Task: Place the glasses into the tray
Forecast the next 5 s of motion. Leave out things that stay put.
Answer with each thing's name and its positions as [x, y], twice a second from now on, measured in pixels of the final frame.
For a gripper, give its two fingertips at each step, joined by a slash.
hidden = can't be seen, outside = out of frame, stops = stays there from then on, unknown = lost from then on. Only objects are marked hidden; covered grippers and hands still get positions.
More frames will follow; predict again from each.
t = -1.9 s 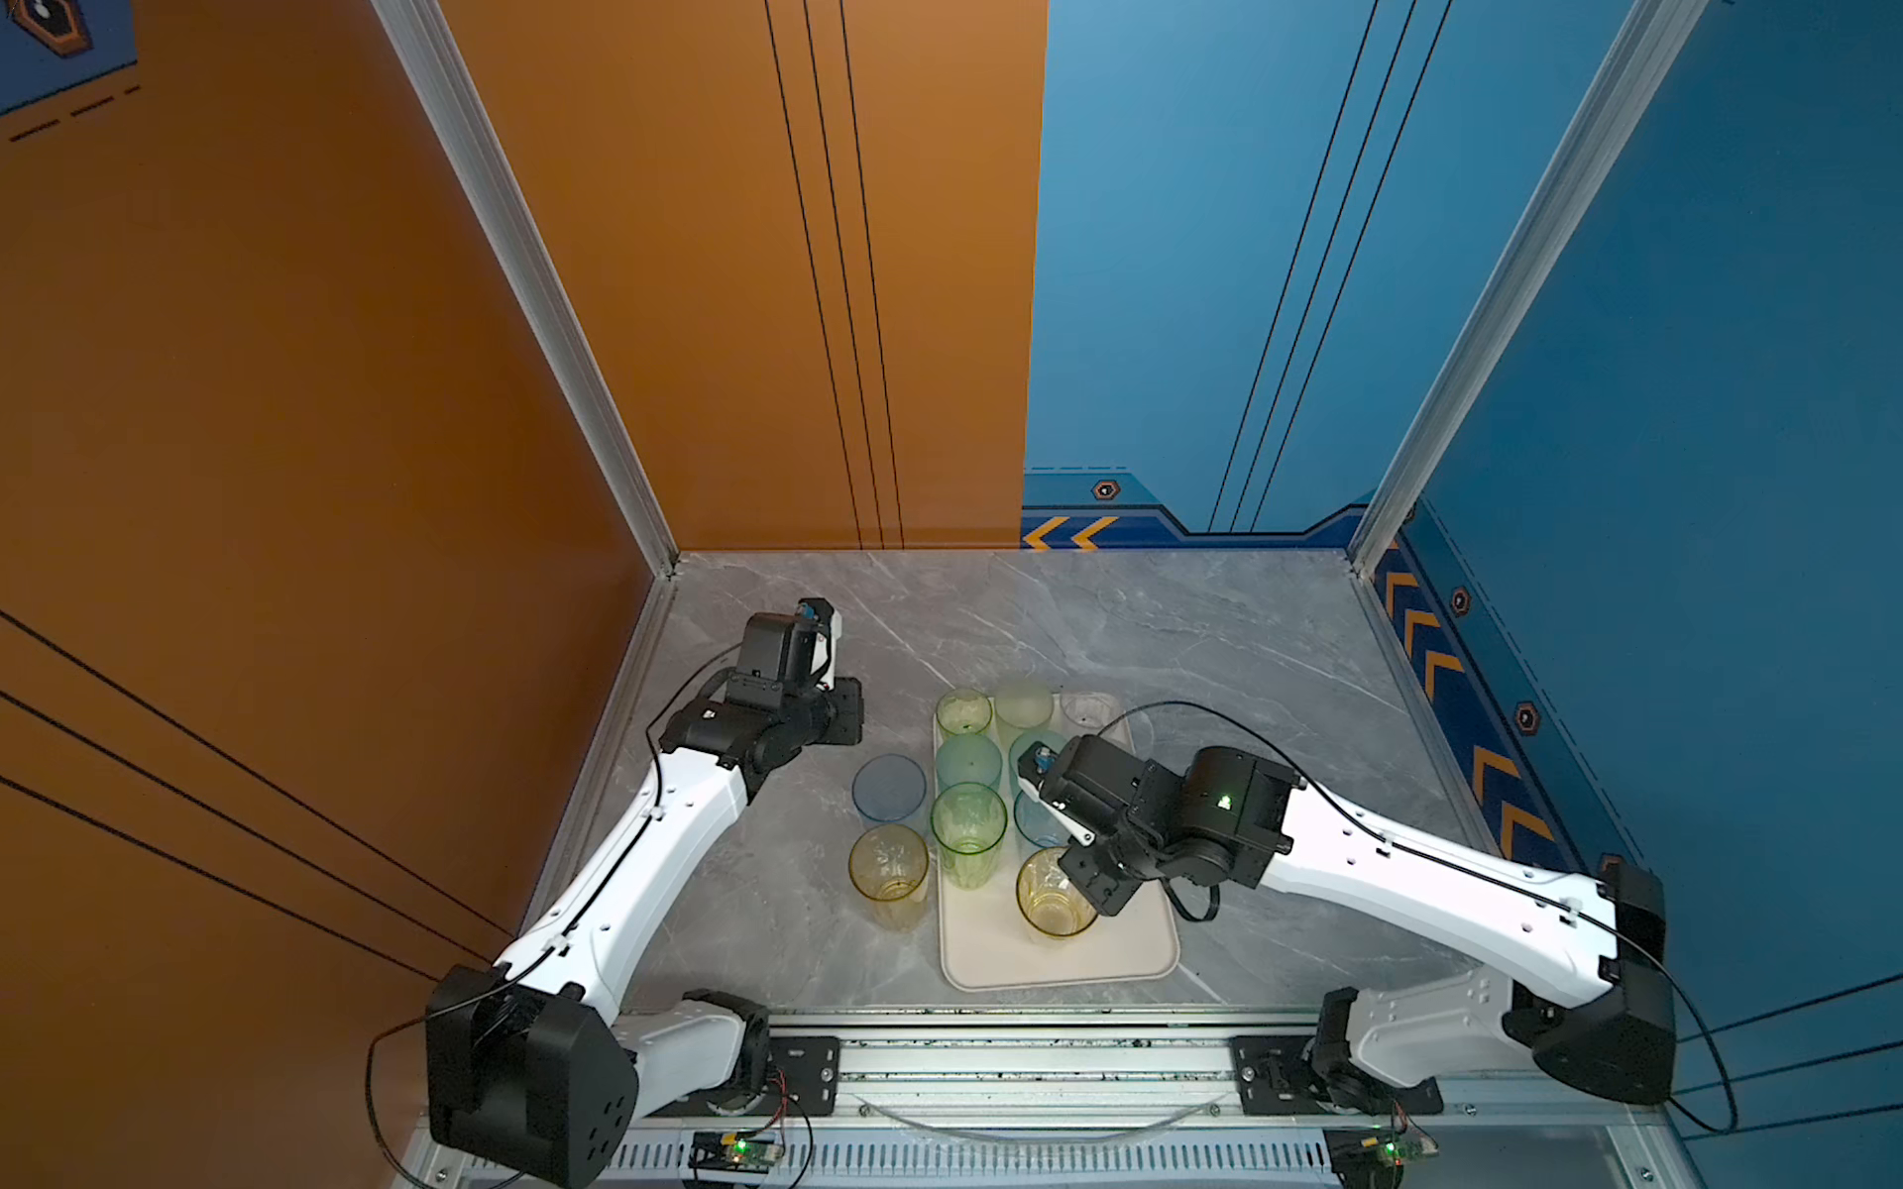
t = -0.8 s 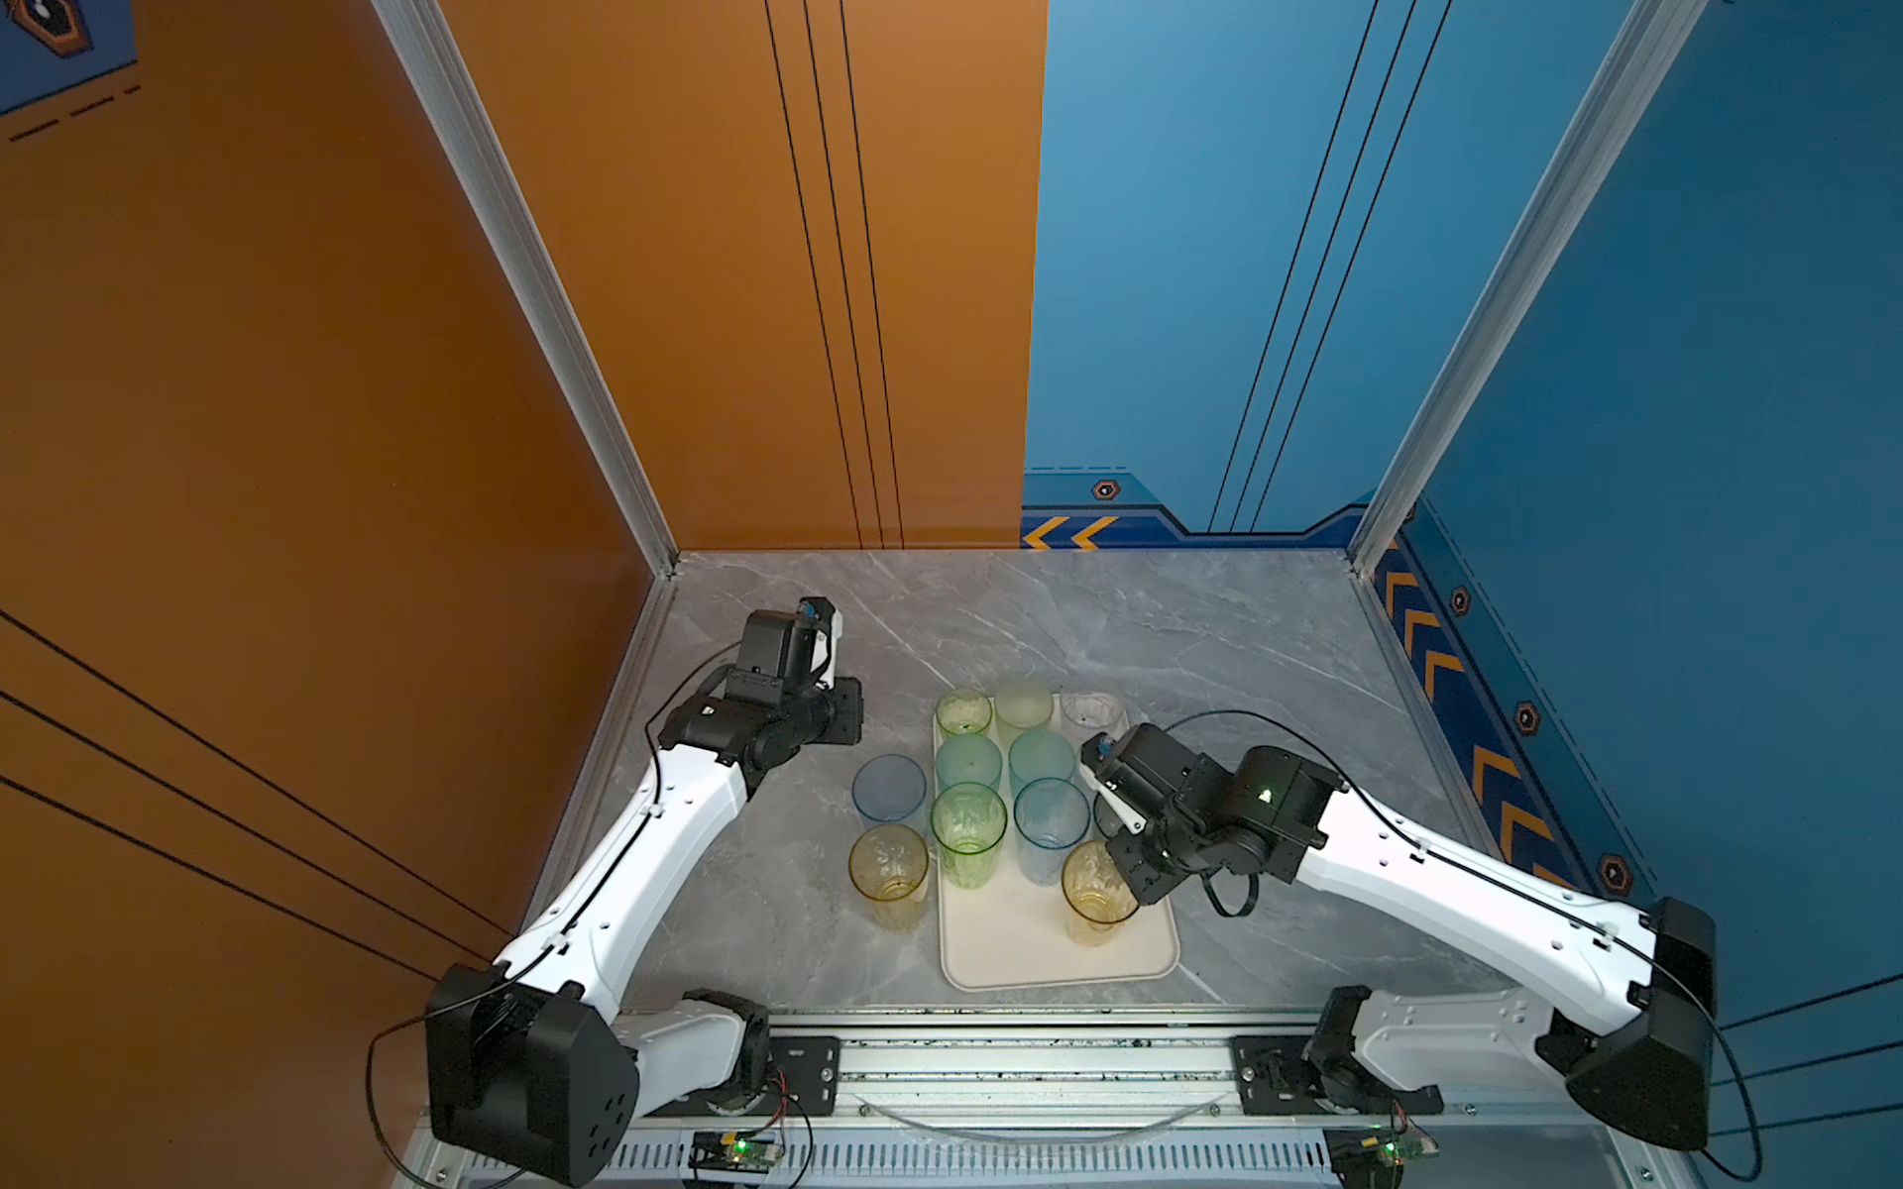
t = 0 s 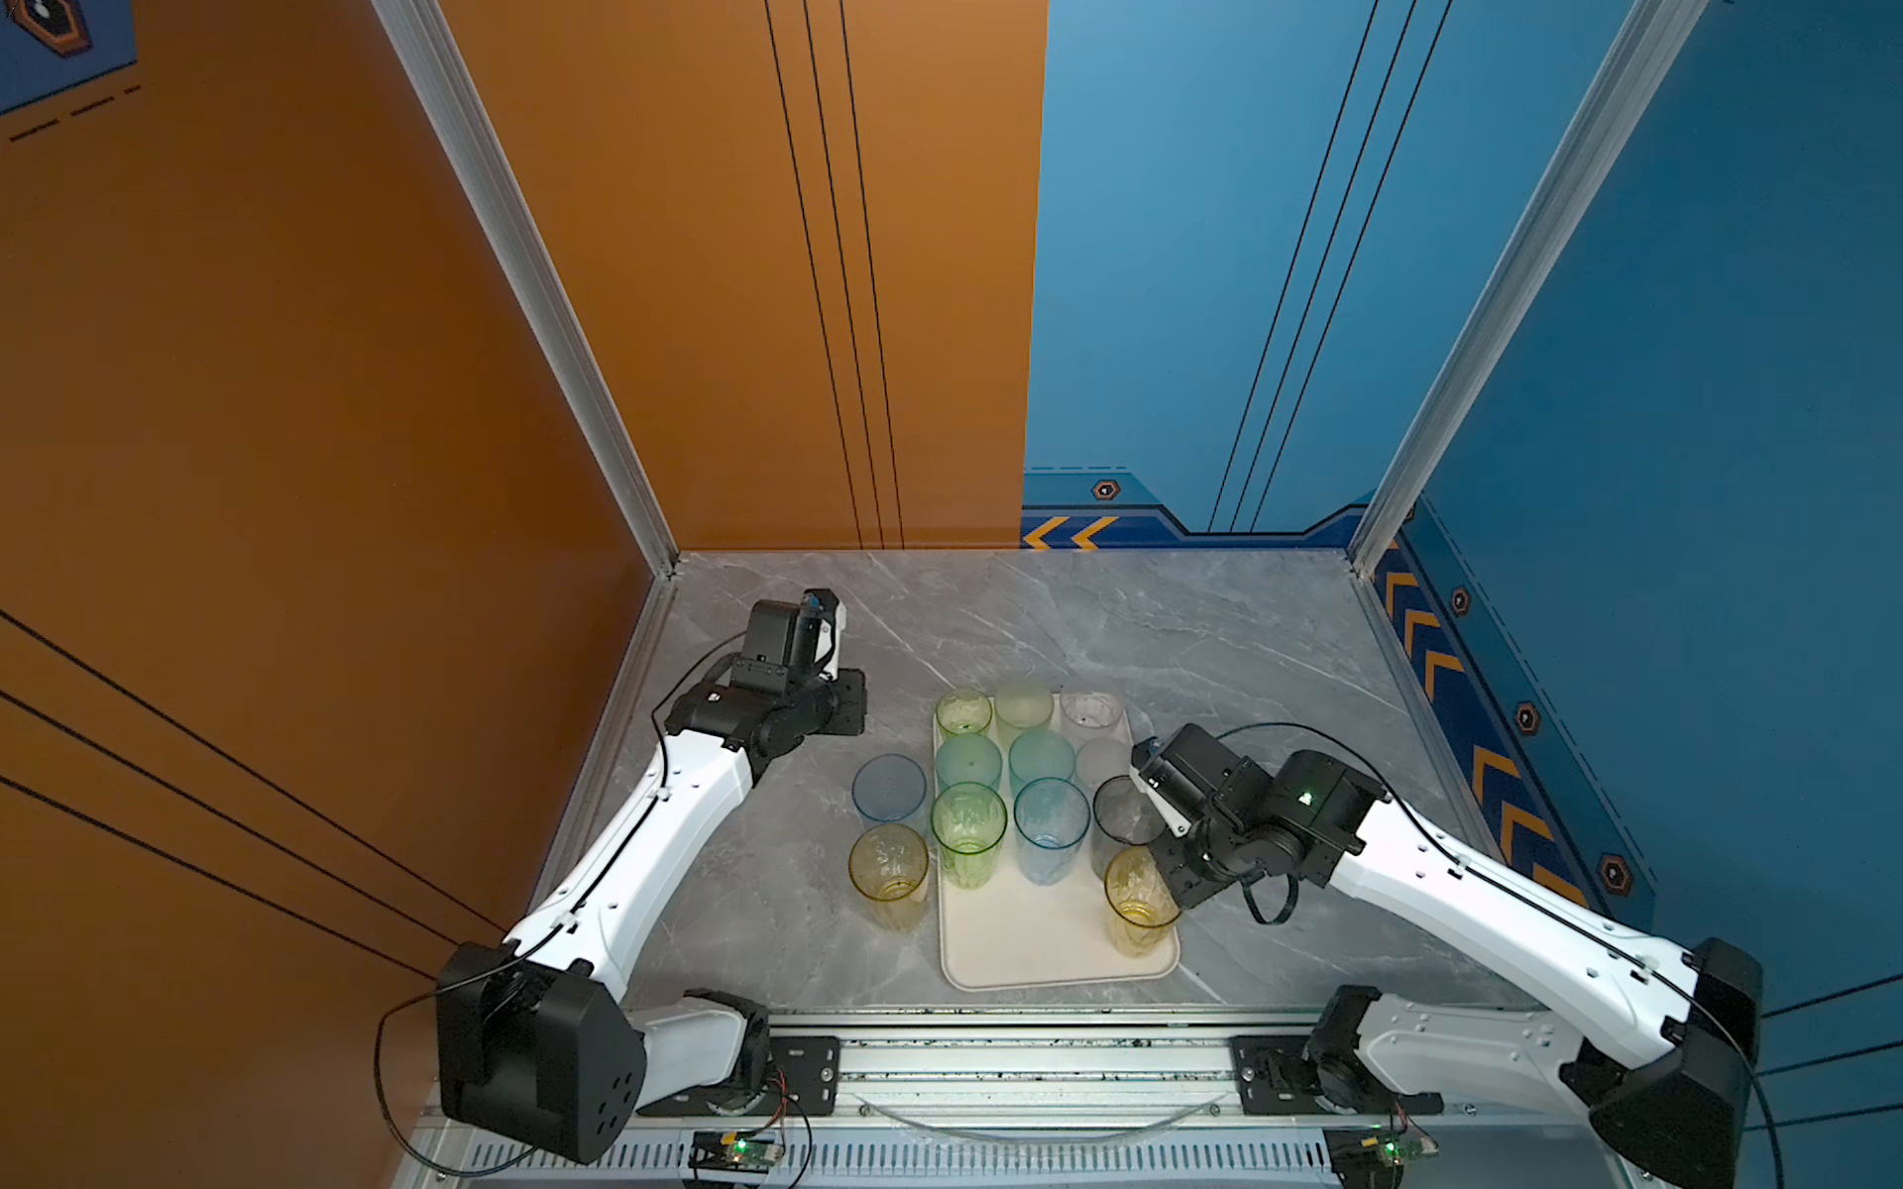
robot's left gripper: [847, 694]/[857, 694] [847, 695]/[857, 695] [847, 695]/[857, 696] [847, 696]/[856, 697] [849, 712]/[858, 713] [844, 745]/[853, 746] [842, 763]/[854, 765] [852, 773]/[863, 775] stops
robot's right gripper: [1174, 867]/[1176, 866] [1180, 870]/[1182, 869] [1177, 877]/[1185, 873] [1174, 879]/[1188, 872] [1173, 875]/[1197, 864] [1201, 790]/[1231, 782] [1173, 726]/[1202, 718] [1168, 715]/[1196, 708] stops

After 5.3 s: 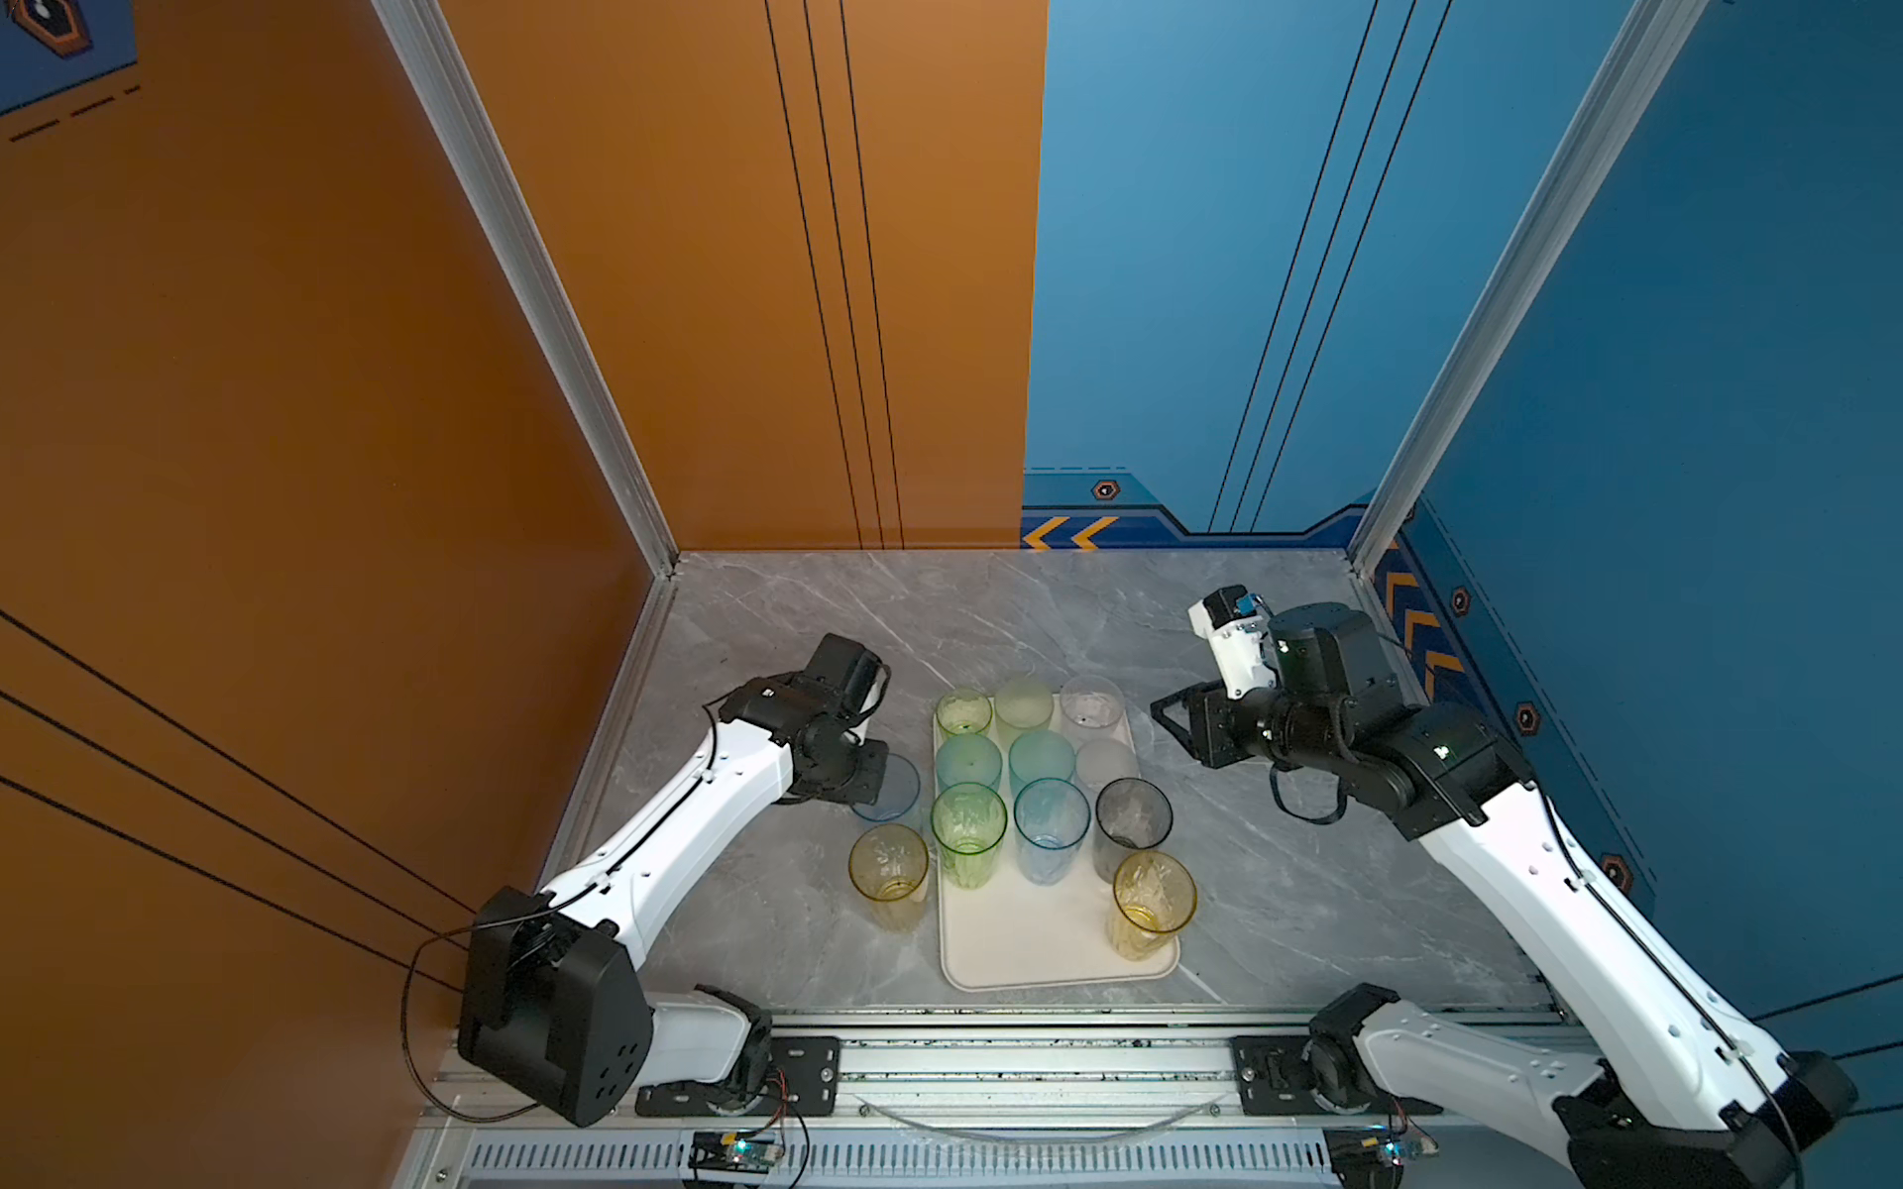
blue glass: [886, 794] [877, 758] [922, 722] [993, 838] [1034, 904] [1059, 916] [1062, 921] [1065, 915] stops
robot's left gripper: [855, 784]/[857, 785] [842, 743]/[844, 743] [864, 670]/[866, 670] [954, 796]/[956, 798] [1018, 853]/[1020, 855] [1047, 865]/[1048, 868] stops
robot's right gripper: [1156, 709]/[1183, 702] [1155, 707]/[1181, 701] [1169, 687]/[1195, 684] [1170, 666]/[1194, 667] [1164, 657]/[1187, 658] [1162, 654]/[1185, 654] [1160, 653]/[1183, 653] [1155, 653]/[1178, 654] stops

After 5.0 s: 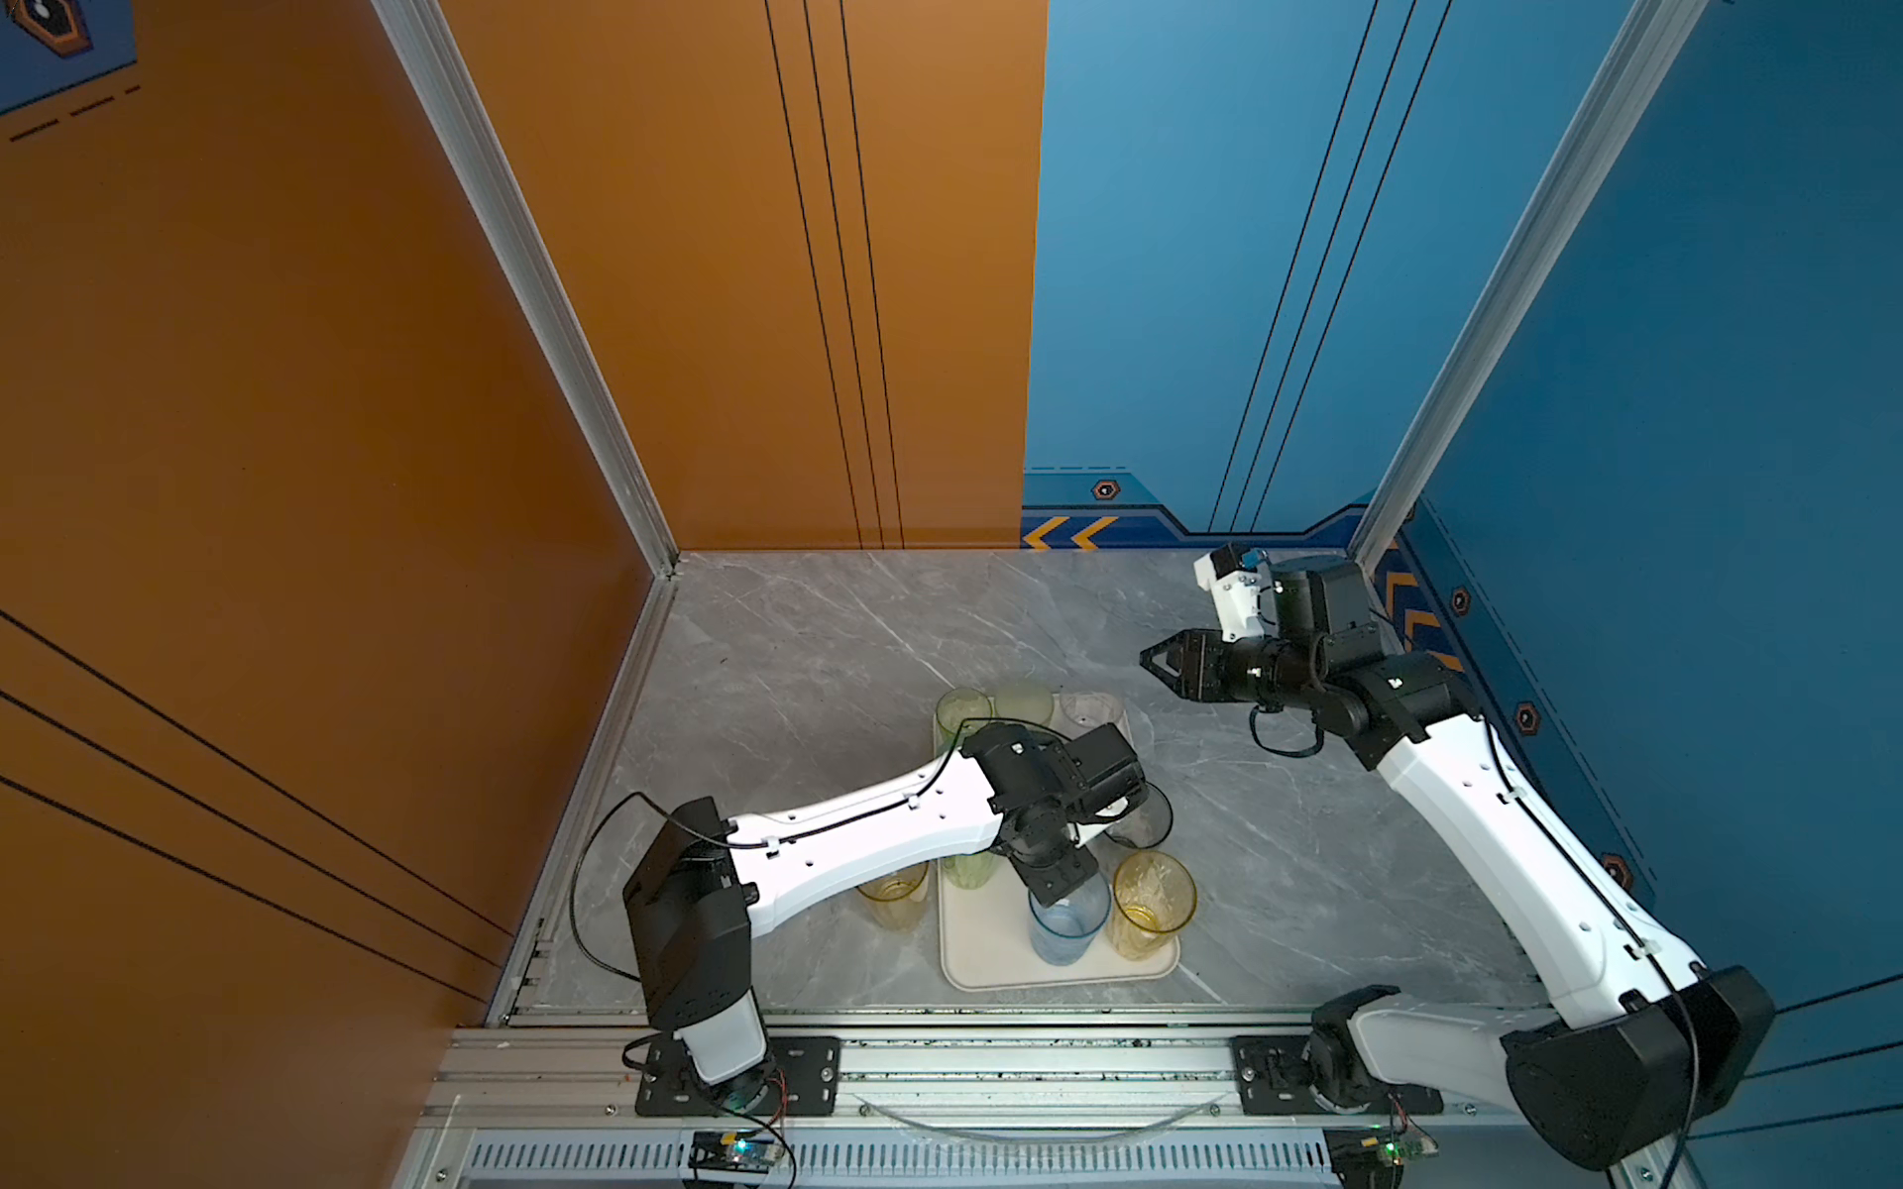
robot's left gripper: [1051, 867]/[1052, 869] [1051, 867]/[1053, 869] [1049, 863]/[1056, 873] [1049, 857]/[1056, 868] [1038, 836]/[1045, 846] [936, 758]/[947, 764] [862, 713]/[871, 715] [790, 695]/[806, 696] [757, 698]/[774, 698] stops
robot's right gripper: [1145, 658]/[1167, 659] [1142, 660]/[1165, 661] [1139, 661]/[1162, 662] [1137, 663]/[1159, 664] [1132, 666]/[1154, 666] [1103, 663]/[1125, 661] [978, 723]/[996, 705] [933, 800]/[944, 779] [896, 837]/[905, 817] stops

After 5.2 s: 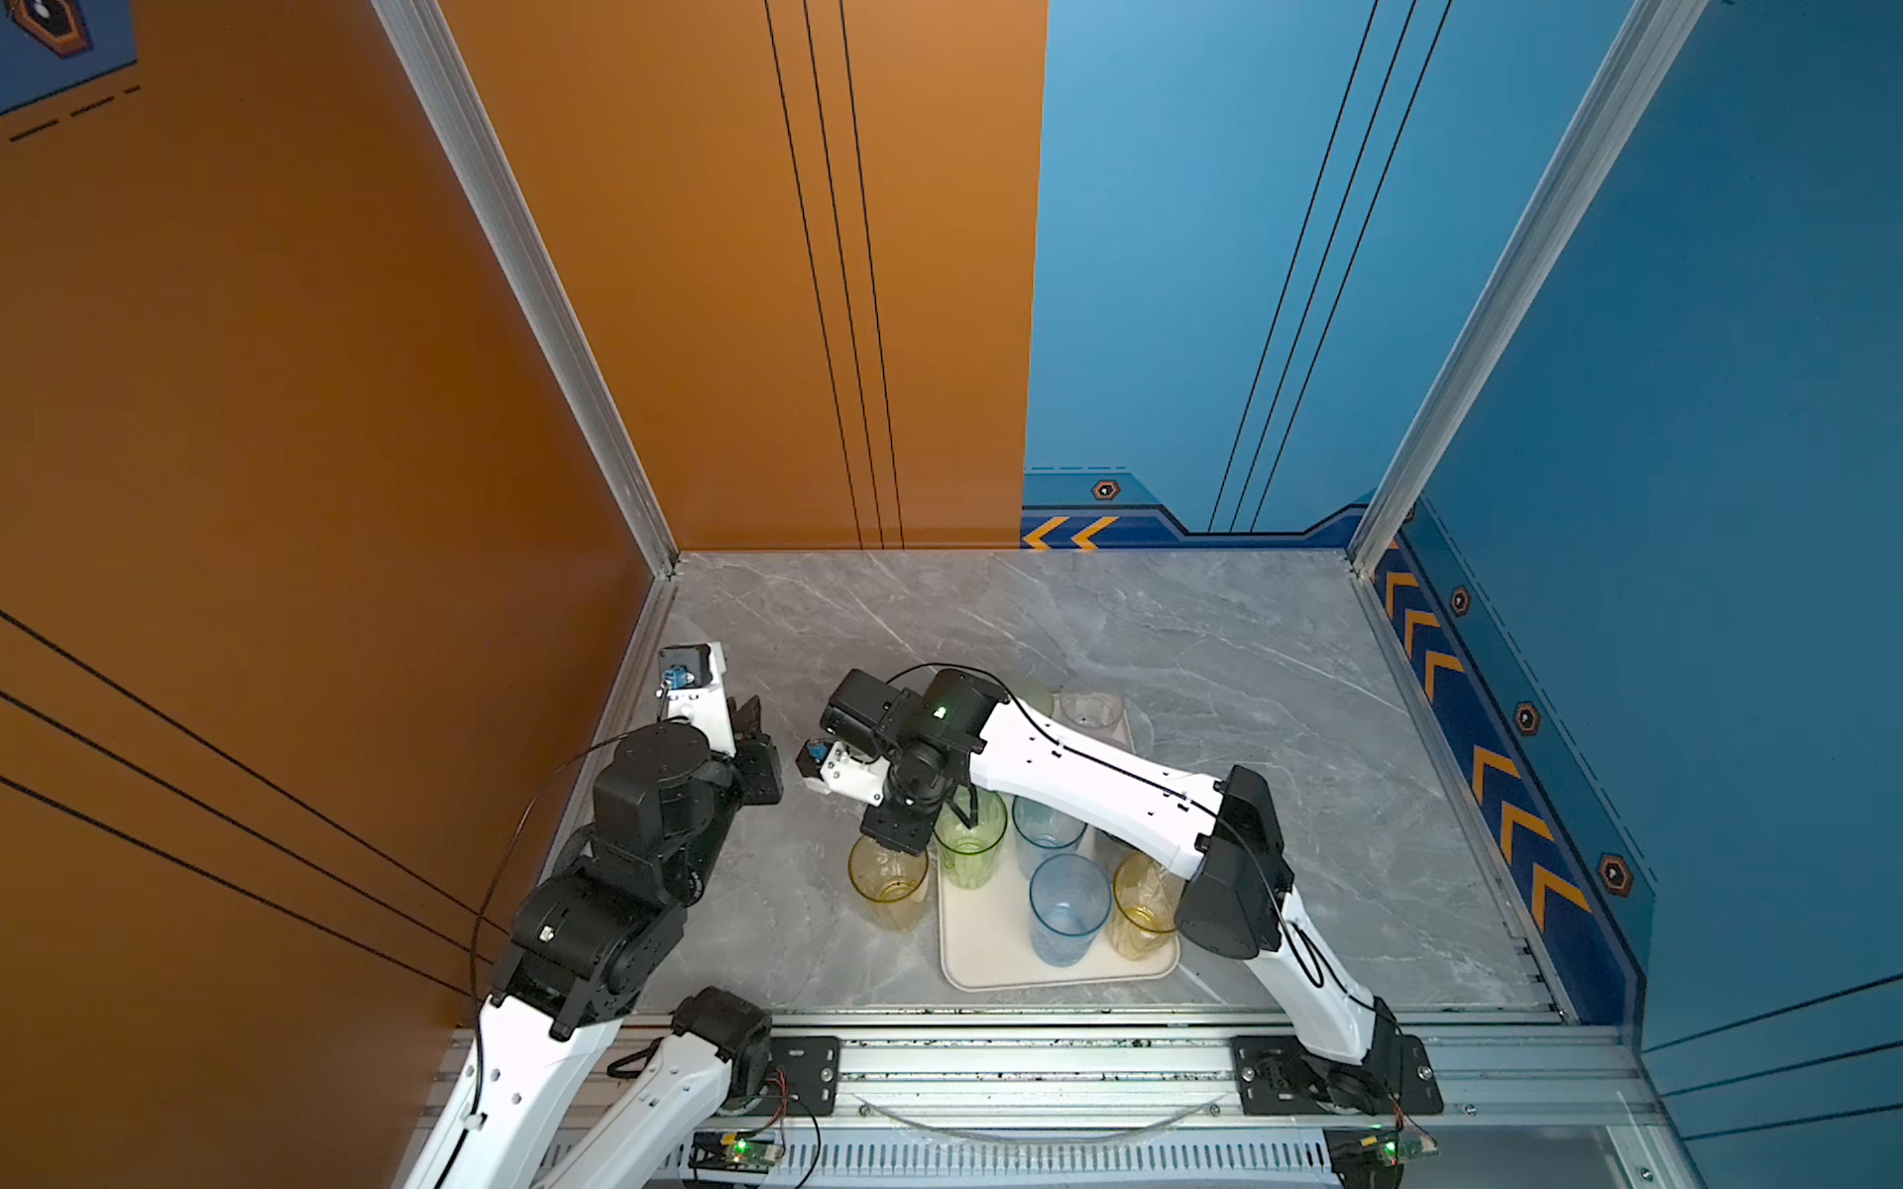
amber glass: [889, 874] [886, 884] [882, 894] [889, 900] [911, 898] [947, 912] [961, 920] [967, 920] stops
robot's right gripper: [888, 842]/[895, 825] [888, 848]/[893, 837] [889, 850]/[889, 848] [887, 852]/[888, 849] [913, 845]/[913, 843] [951, 867]/[952, 864] [968, 878]/[969, 875] [968, 875]/[968, 872] [975, 870]/[975, 868] stops

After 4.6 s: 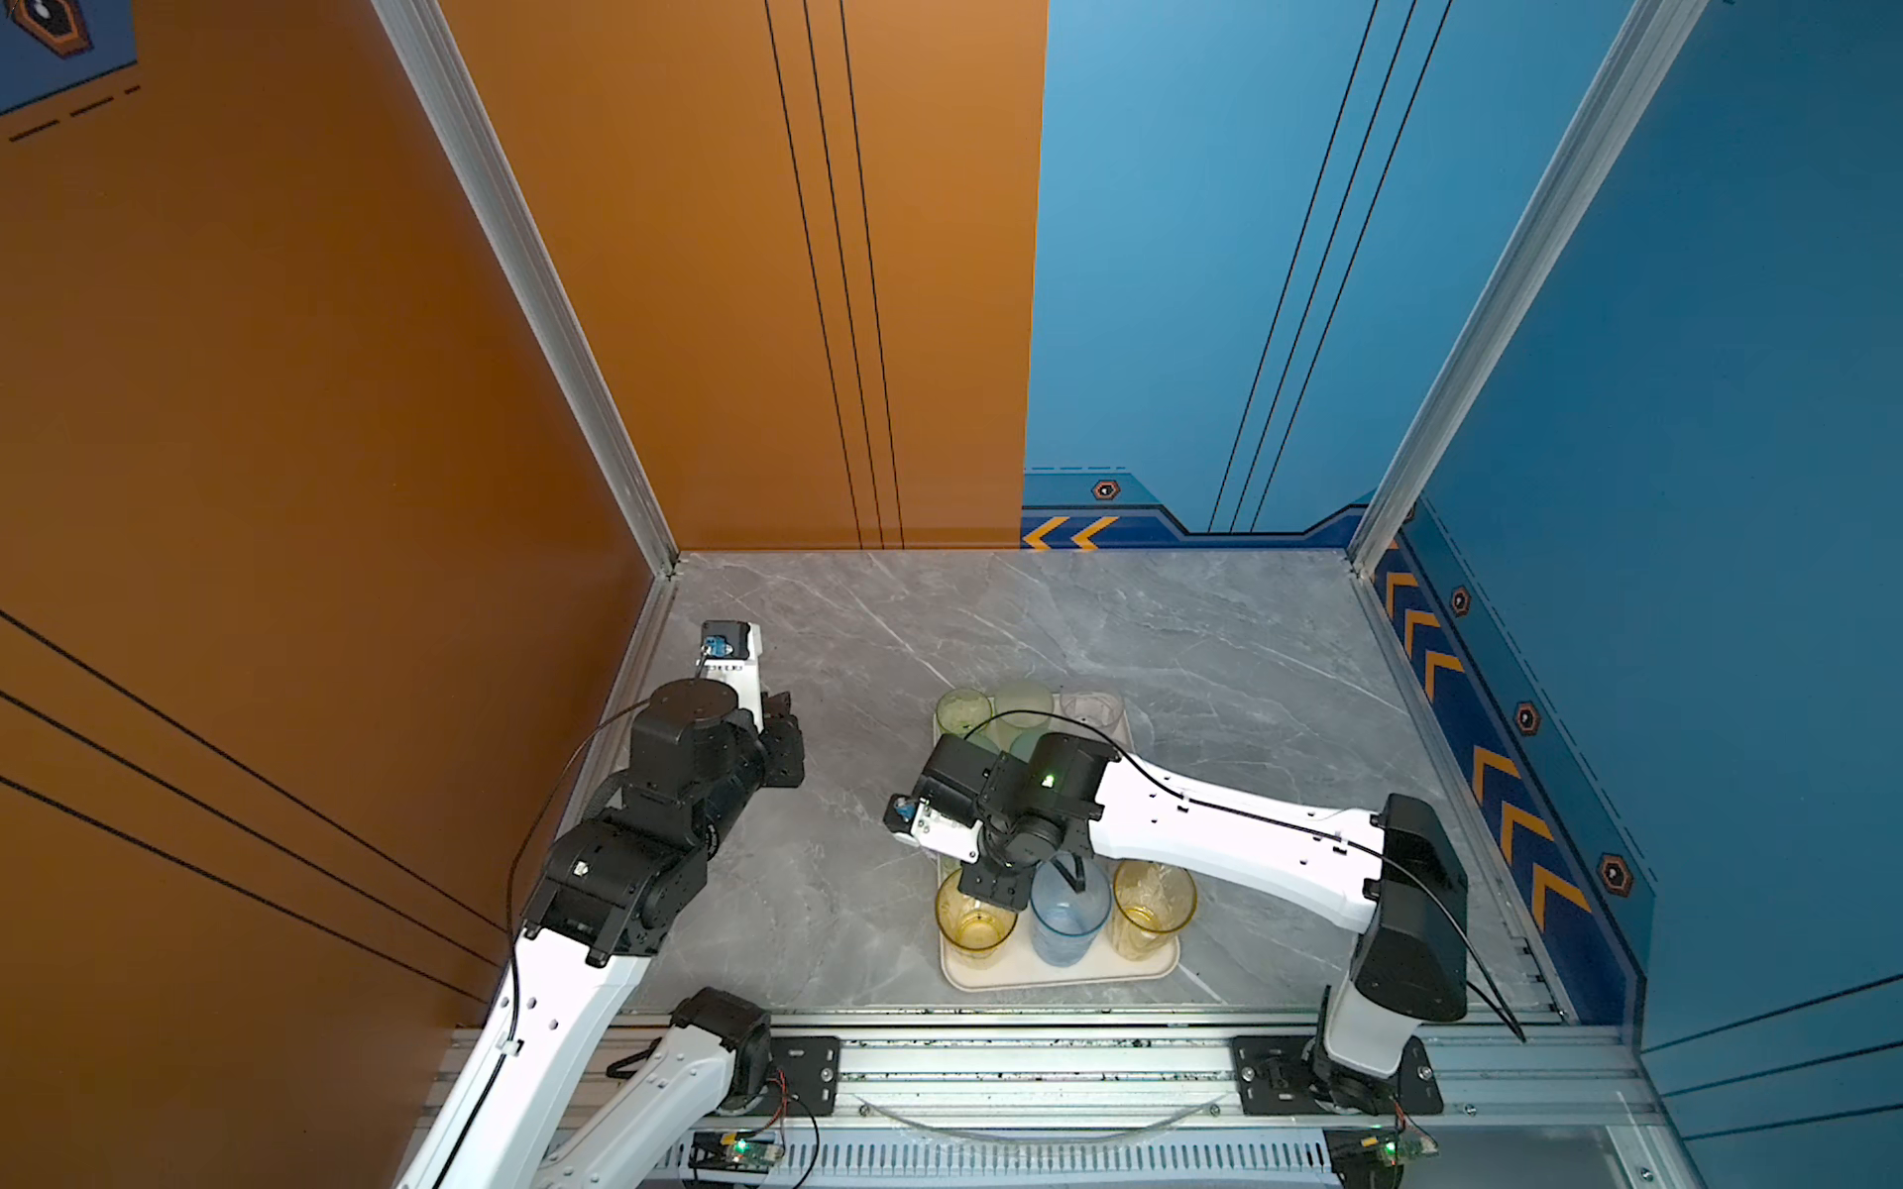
robot's left gripper: [771, 698]/[788, 699] [772, 697]/[789, 698] [774, 698]/[791, 698] [774, 698]/[791, 698] [775, 698]/[792, 698] [779, 698]/[796, 699] [778, 720]/[804, 721] [757, 723]/[834, 720] [709, 744]/[783, 730] [766, 732]/[835, 735] [755, 711]/[824, 712]
robot's right gripper: [983, 871]/[984, 868] [984, 867]/[984, 865] [982, 869]/[984, 863] [981, 872]/[985, 861] [983, 870]/[987, 858] [994, 859]/[998, 846] [1052, 777]/[1066, 762] [1153, 714]/[1180, 707] [1239, 711]/[1269, 716] [1263, 703]/[1295, 711] [1282, 719]/[1316, 727]

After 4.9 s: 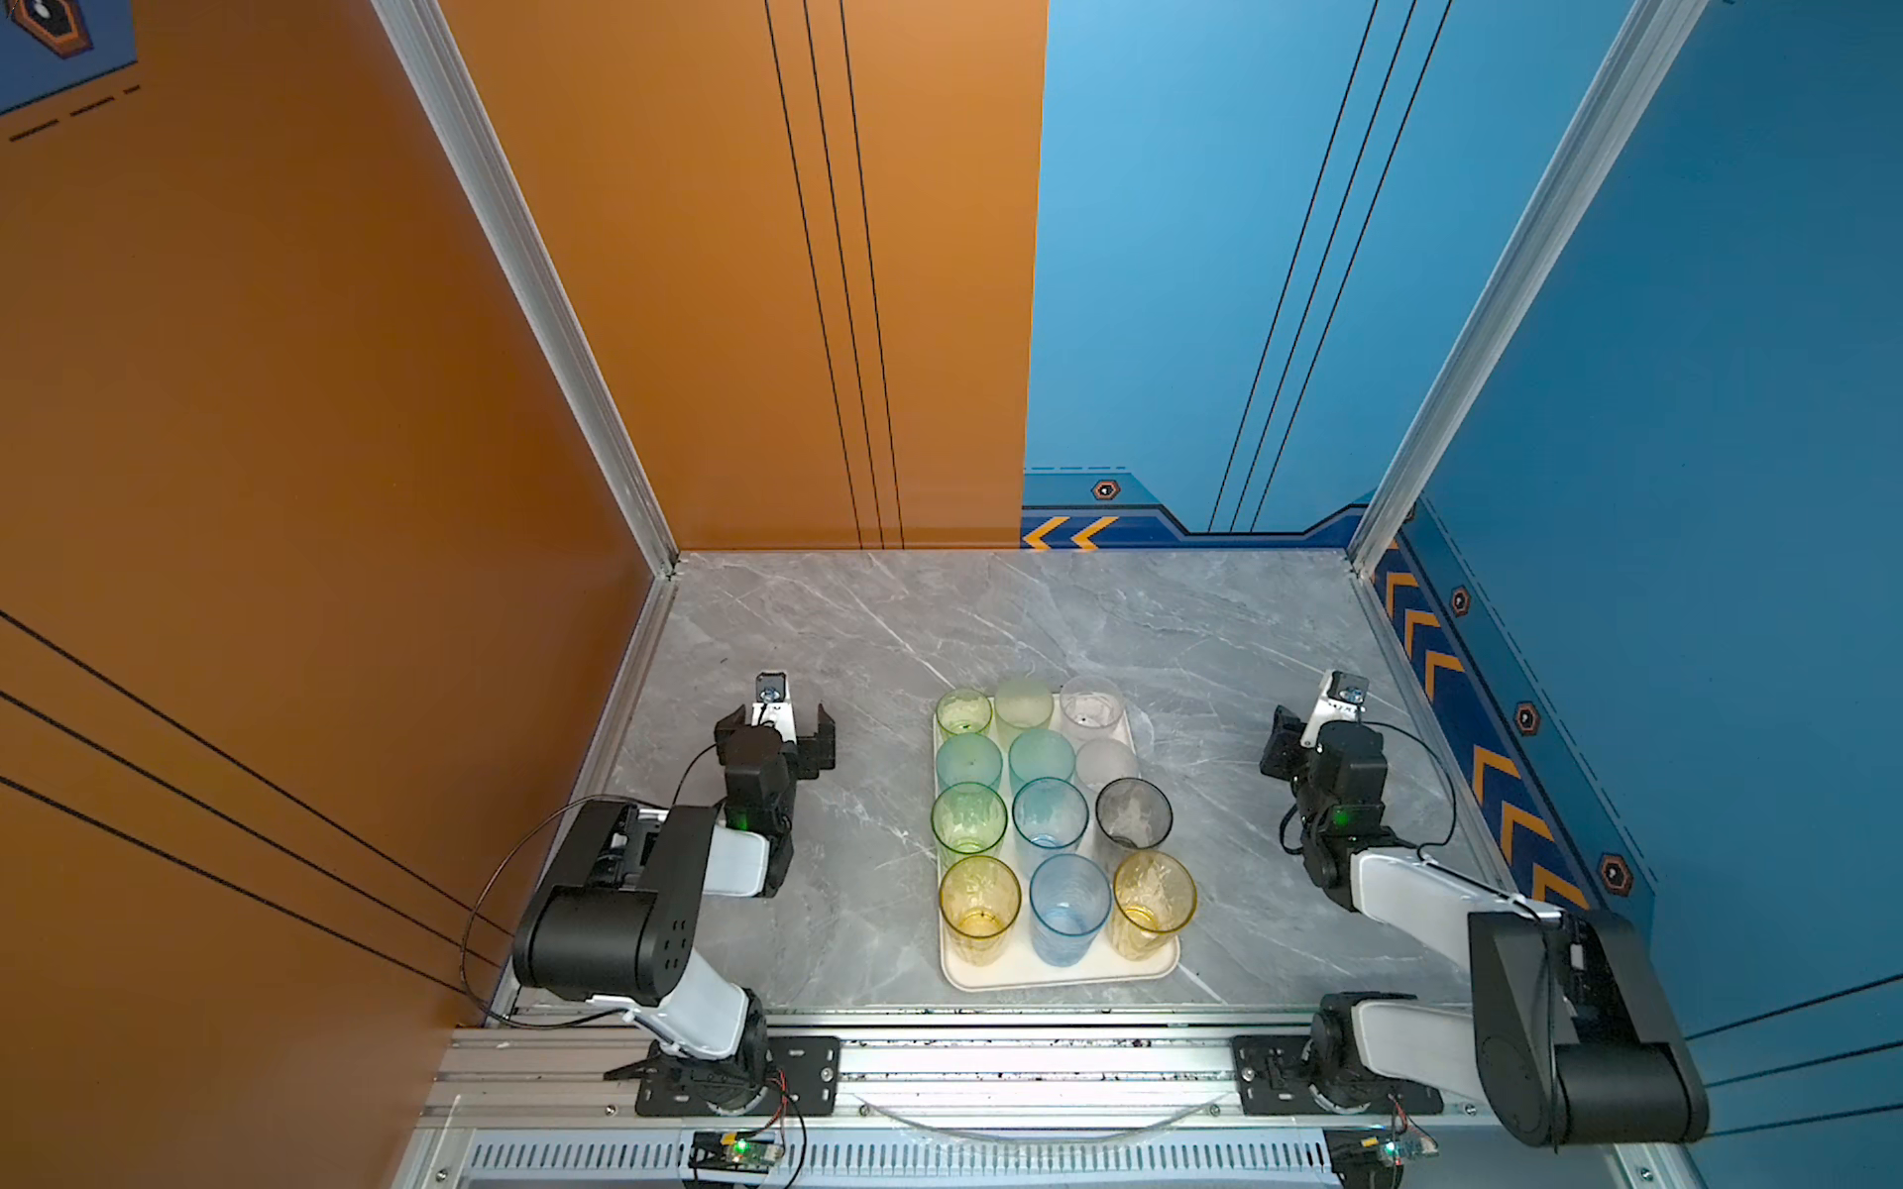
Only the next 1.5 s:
robot's right gripper: [1282, 712]/[1315, 721] [1267, 719]/[1303, 726] [1241, 702]/[1315, 714] [1241, 703]/[1315, 715]

